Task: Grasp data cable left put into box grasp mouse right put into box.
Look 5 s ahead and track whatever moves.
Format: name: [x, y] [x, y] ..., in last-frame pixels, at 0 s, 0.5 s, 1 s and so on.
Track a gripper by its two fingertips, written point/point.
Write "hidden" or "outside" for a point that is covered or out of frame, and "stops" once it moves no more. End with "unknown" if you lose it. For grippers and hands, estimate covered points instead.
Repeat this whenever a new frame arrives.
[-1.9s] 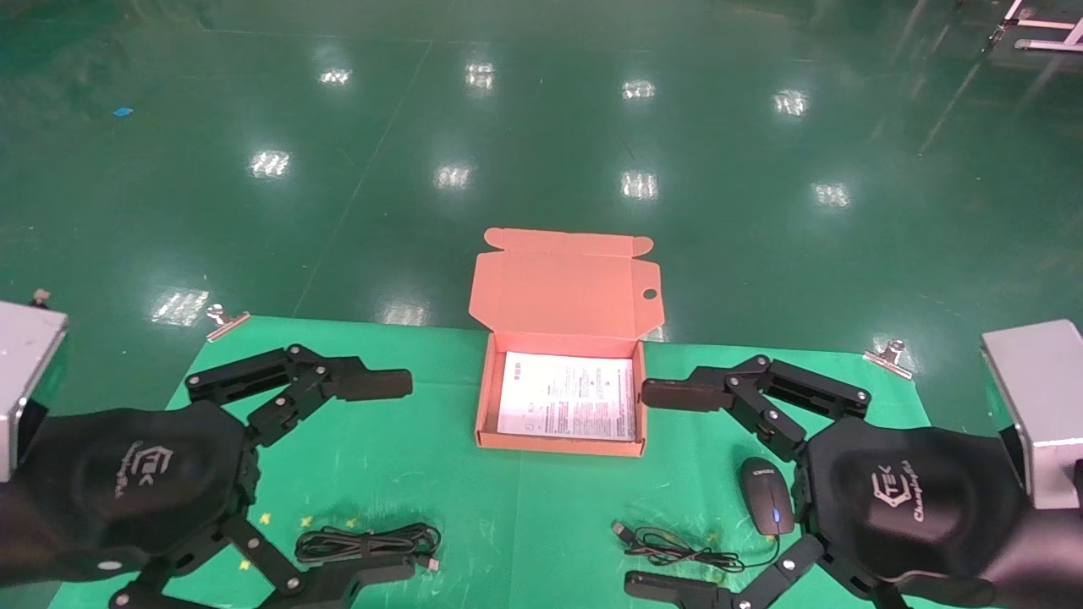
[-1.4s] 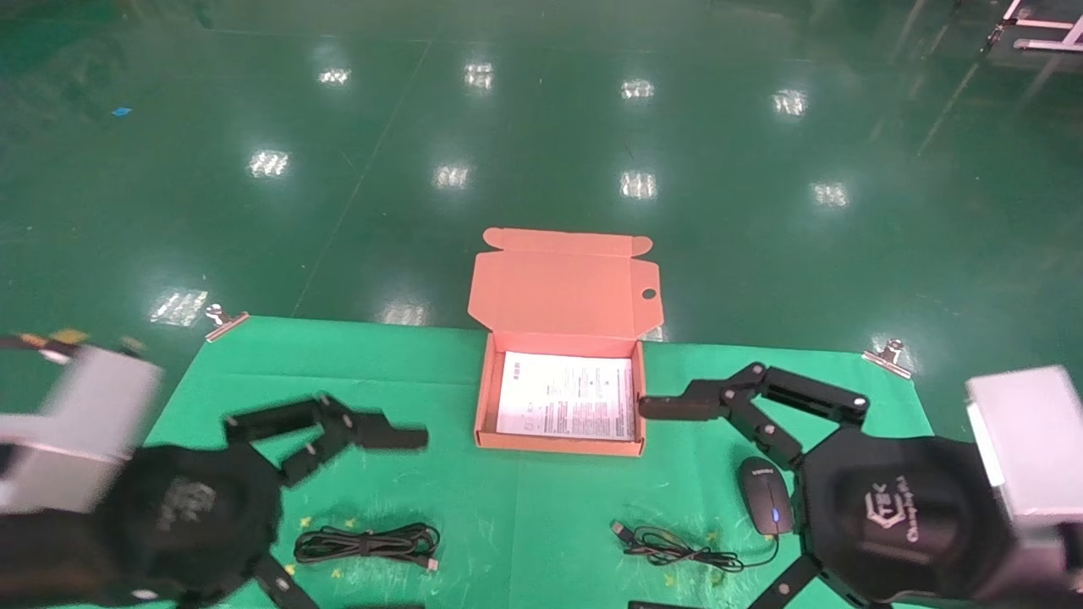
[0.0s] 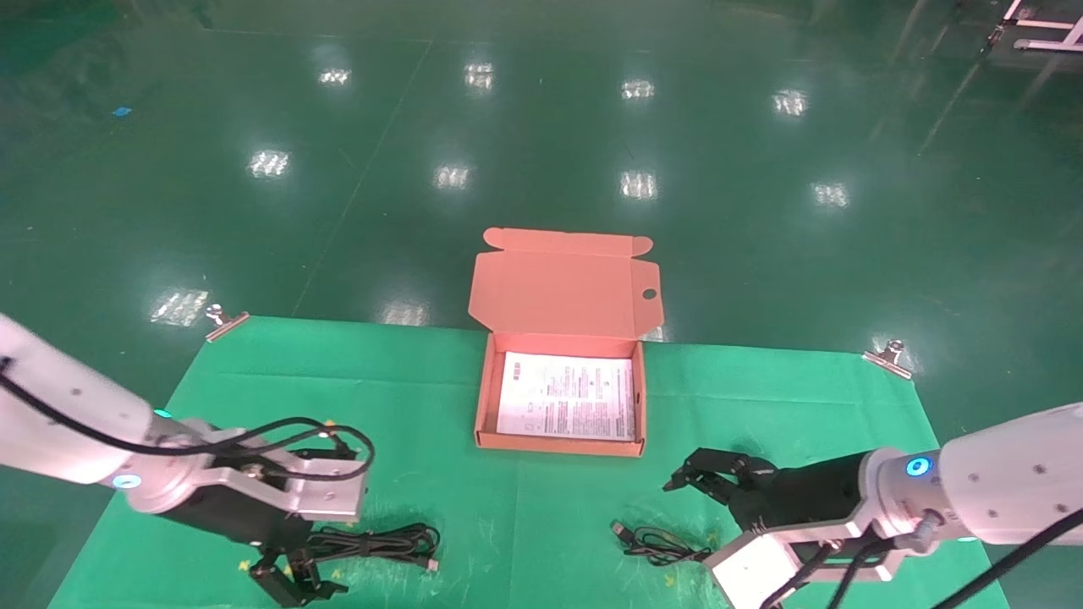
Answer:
coiled black data cable: [367, 545] [367, 545] [367, 545] [367, 545] [367, 545] [367, 545] [370, 546] [356, 464] [372, 301] [408, 208] [384, 216]
black wired mouse: [763, 499] [763, 499] [763, 499] [763, 499] [763, 499] [763, 499] [763, 499] [770, 448] [702, 289] [620, 224] [586, 243]
robot's left gripper: [341, 596]/[361, 517] [344, 588]/[358, 516] [357, 582]/[364, 514] [360, 588]/[365, 521] [360, 586]/[364, 526] [364, 577]/[367, 537] [367, 564]/[368, 550] [353, 484]/[354, 475] [358, 317]/[357, 308] [392, 220]/[391, 211] [365, 239]/[364, 230]
robot's right gripper: [717, 574]/[674, 504] [715, 578]/[681, 509] [715, 579]/[688, 511] [723, 586]/[696, 519] [722, 584]/[697, 521] [715, 575]/[697, 532] [707, 562]/[700, 545] [727, 450]/[726, 445] [703, 205]/[704, 200] [612, 124]/[613, 119] [582, 159]/[583, 154]

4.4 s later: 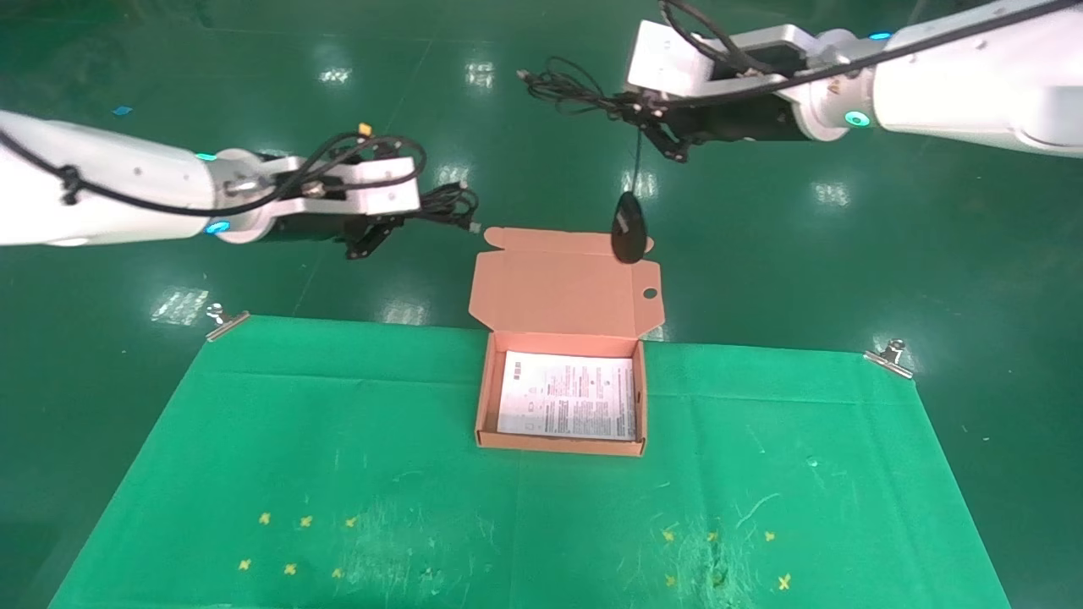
coiled black data cable: [411, 208] [396, 208] [334, 248] [283, 281] [286, 281] [286, 281] [367, 304] [447, 328] [528, 352] [537, 369] [546, 386]
black wired mouse: [628, 222] [591, 233] [567, 283] [541, 345] [501, 379] [528, 411] [538, 413] [548, 416] [558, 418] stops
robot's left gripper: [389, 231]/[388, 222] [376, 228]/[374, 219] [310, 278]/[309, 270] [264, 297]/[262, 288] [261, 299]/[259, 290] [261, 299]/[259, 290] [311, 310]/[309, 302] [429, 319]/[428, 311] [515, 351]/[514, 343] [548, 377]/[548, 369] [546, 370]/[545, 355]
robot's right gripper: [626, 127]/[627, 122] [586, 148]/[586, 143] [559, 205]/[559, 201] [514, 268]/[514, 264] [491, 320]/[491, 316] [521, 351]/[522, 346] [542, 359]/[543, 352] [626, 342]/[632, 317] [712, 335]/[726, 287] [741, 336]/[758, 277] [741, 327]/[760, 267]

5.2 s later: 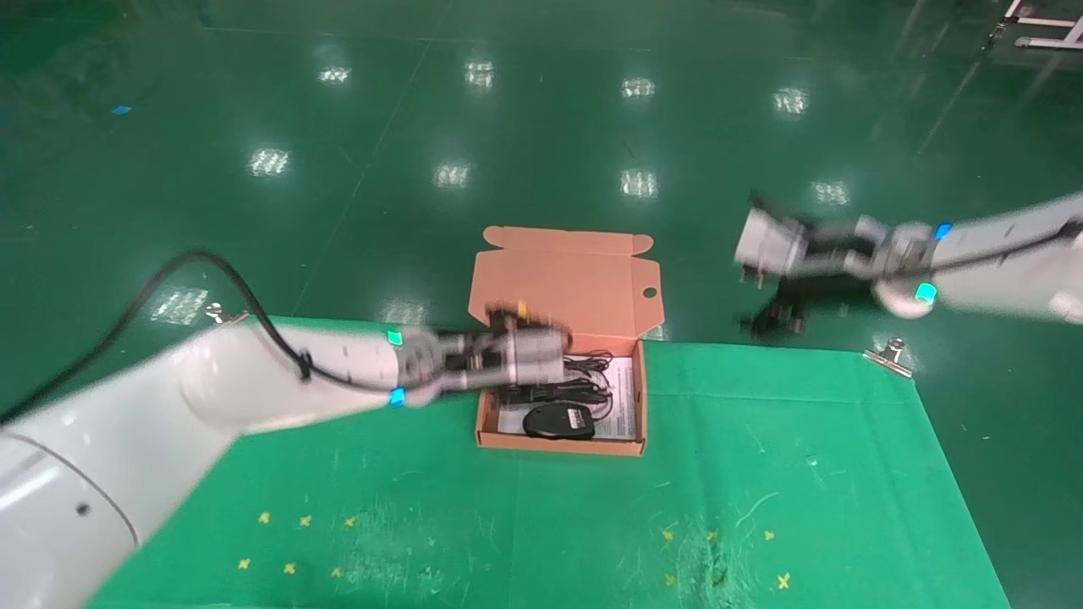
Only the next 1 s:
robot's left gripper: [537, 334]/[536, 311] [517, 280]/[508, 233] [523, 335]/[499, 273]
robot's right gripper: [747, 299]/[766, 237] [740, 275]/[759, 210] [664, 349]/[688, 287]

